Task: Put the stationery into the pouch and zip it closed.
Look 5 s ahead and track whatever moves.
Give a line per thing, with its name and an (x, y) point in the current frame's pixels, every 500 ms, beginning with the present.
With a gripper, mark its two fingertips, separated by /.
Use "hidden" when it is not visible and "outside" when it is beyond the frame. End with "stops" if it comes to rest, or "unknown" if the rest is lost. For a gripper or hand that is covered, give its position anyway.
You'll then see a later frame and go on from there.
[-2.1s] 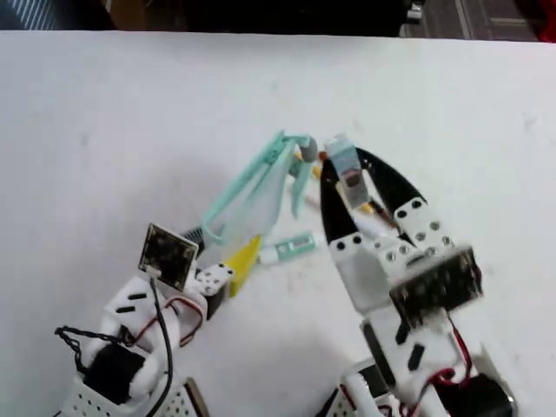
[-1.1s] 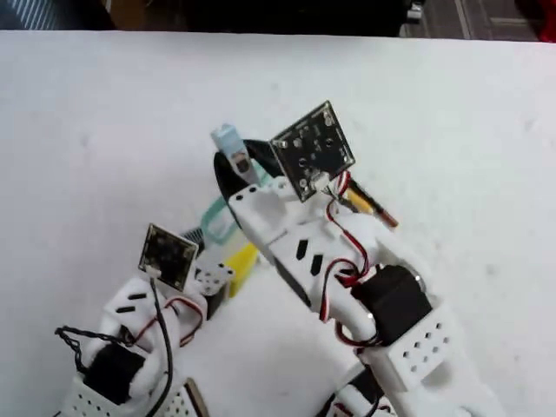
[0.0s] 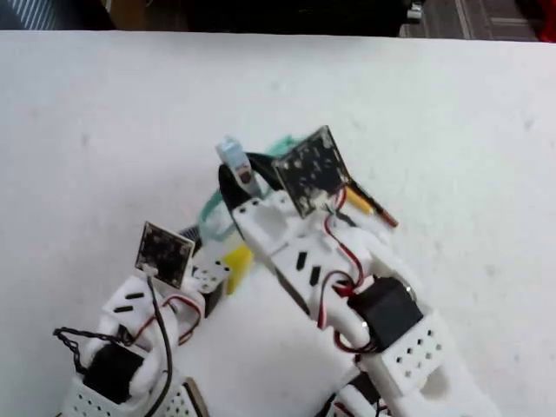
mint-trimmed mesh pouch: (254, 199) (252, 197) (252, 196) (251, 196) (254, 197) (254, 200) (252, 201) (248, 200) (214, 192) (159, 180) (104, 167)
left gripper: (256, 234)/(229, 216) (255, 232)/(228, 214) (255, 231)/(228, 214) (255, 230)/(228, 214) (257, 231)/(229, 213) (255, 231)/(229, 213) (250, 230)/(225, 212) (243, 225)/(218, 211) (209, 214)/(185, 207) (156, 201)/(135, 200) (104, 187)/(84, 194)
right gripper: (222, 164)/(245, 153) (229, 169)/(264, 145) (231, 150)/(270, 122) (220, 125)/(237, 114) (229, 130)/(238, 127) (237, 151)/(245, 148) (246, 158)/(254, 154) (279, 145)/(287, 141) (291, 164)/(295, 156) (287, 205)/(288, 188) (283, 246)/(281, 220)

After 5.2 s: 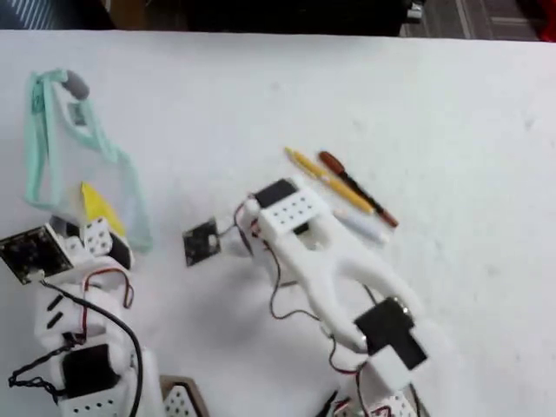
mint-trimmed mesh pouch: (82, 162) (82, 162) (82, 162) (89, 163) (110, 163) (175, 178) (223, 192) (253, 202) (255, 202) stops
green and white glue stick: hidden (288, 249) hidden hidden hidden hidden hidden (324, 172) (290, 170) (256, 169) (234, 172)
left gripper: (83, 182)/(64, 191) (83, 182)/(64, 191) (83, 182)/(65, 191) (89, 182)/(71, 191) (110, 182)/(91, 189) (171, 198)/(150, 197) (214, 213)/(194, 206) (240, 224)/(222, 215) (246, 231)/(225, 217) (252, 238)/(229, 219) (253, 241)/(229, 219)
right gripper: (281, 262)/(278, 233) (289, 262)/(284, 235) (290, 258)/(285, 240) (290, 258)/(285, 239) (290, 256)/(285, 238) (292, 240)/(300, 222) (293, 202)/(313, 184) (293, 152)/(321, 132) (260, 152)/(288, 132) (227, 153)/(254, 133) (208, 160)/(234, 140)

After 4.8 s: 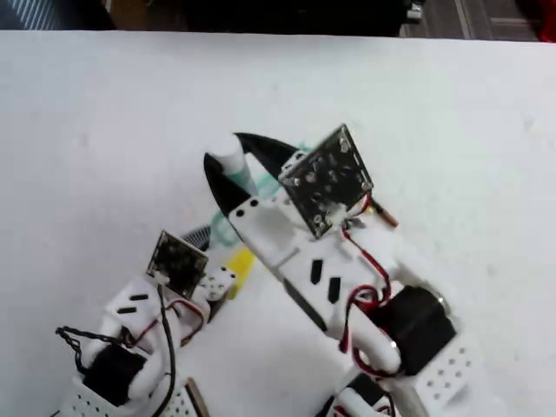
mint-trimmed mesh pouch: (260, 203) (255, 200) (250, 197) (249, 196) (243, 199) (239, 196) (237, 195) (237, 195) (237, 195) (238, 195) (245, 195)
green and white glue stick: (235, 168) (233, 179) hidden hidden hidden hidden hidden hidden hidden hidden hidden
left gripper: (255, 242)/(231, 221) (250, 239)/(227, 218) (246, 233)/(223, 215) (249, 228)/(223, 213) (238, 223)/(215, 212) (231, 218)/(209, 208) (229, 216)/(207, 207) (229, 216)/(207, 207) (230, 216)/(207, 207) (232, 218)/(208, 208) (243, 225)/(217, 211)
right gripper: (207, 153)/(234, 133) (209, 171)/(234, 151) (225, 183)/(268, 144) (268, 159)/(306, 129) (347, 167)/(386, 150) (353, 183)/(389, 167) (350, 187)/(377, 174) (356, 184)/(371, 177) stops

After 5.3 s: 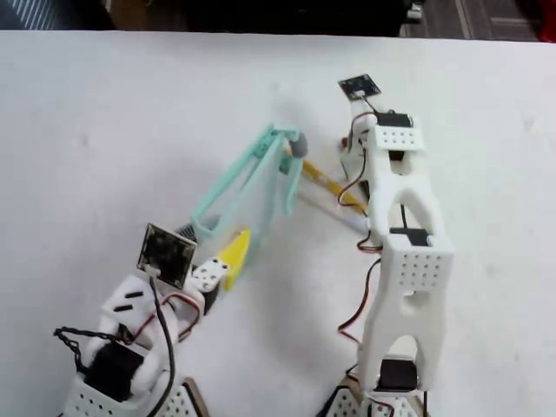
red and black marker: (365, 185) (365, 185) (365, 185) (365, 185) (371, 167) (388, 131) (405, 103) (402, 136) (393, 188) (340, 180) (287, 172)
right gripper: (358, 183)/(368, 178) (358, 183)/(368, 178) (358, 183)/(368, 178) (358, 183)/(368, 178) (363, 165)/(375, 159) (379, 130)/(393, 124) (395, 104)/(411, 98) (390, 134)/(411, 126) (377, 184)/(404, 175) (323, 180)/(351, 169) (269, 176)/(298, 164)

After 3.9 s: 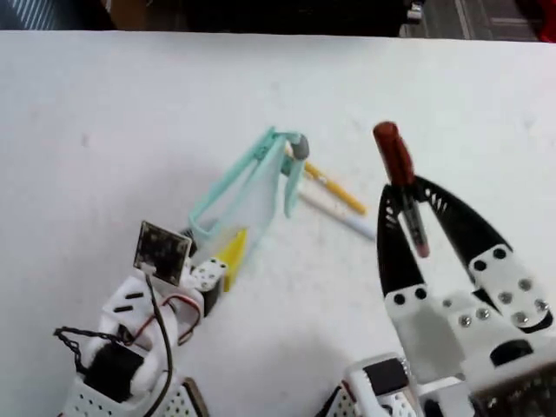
red and black marker: (403, 189) (350, 181) (297, 173) (244, 165) (215, 140) (215, 144) (222, 155) hidden hidden hidden hidden
left gripper: (247, 228)/(219, 214) (247, 228)/(219, 214) (247, 228)/(219, 214) (247, 228)/(219, 214) (255, 234)/(225, 217) (257, 235)/(226, 218) (257, 235)/(226, 218) (257, 235)/(226, 218) (257, 235)/(226, 218) (258, 235)/(226, 218) (251, 231)/(219, 215)
right gripper: (388, 185)/(414, 176) (334, 181)/(362, 171) (280, 177)/(309, 165) (226, 173)/(256, 159) (201, 143)/(219, 132) (201, 145)/(217, 134) (208, 155)/(224, 143) (215, 155)/(250, 123) (281, 131)/(321, 104) (345, 129)/(390, 112) (345, 152)/(385, 137)

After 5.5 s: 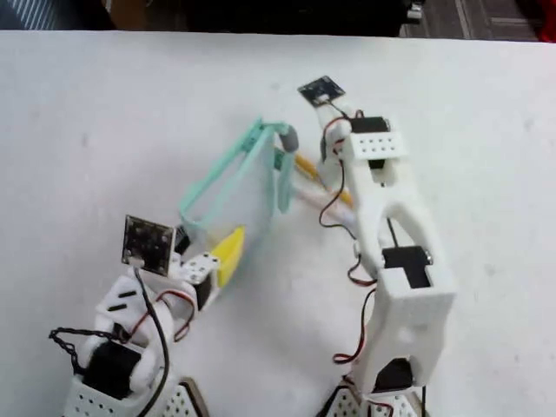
yellow pen: (325, 180) (323, 181) (329, 177) (329, 177) (329, 173) (333, 158) (337, 143) (349, 114) (375, 89) (414, 152) (425, 132)
right gripper: (328, 183)/(361, 167) (317, 186)/(343, 169) (323, 179)/(334, 172) (324, 178)/(334, 172) (325, 175)/(335, 169) (328, 161)/(340, 155) (332, 147)/(344, 141) (342, 120)/(357, 113) (366, 98)/(386, 89) (399, 160)/(424, 149) (404, 136)/(434, 139)

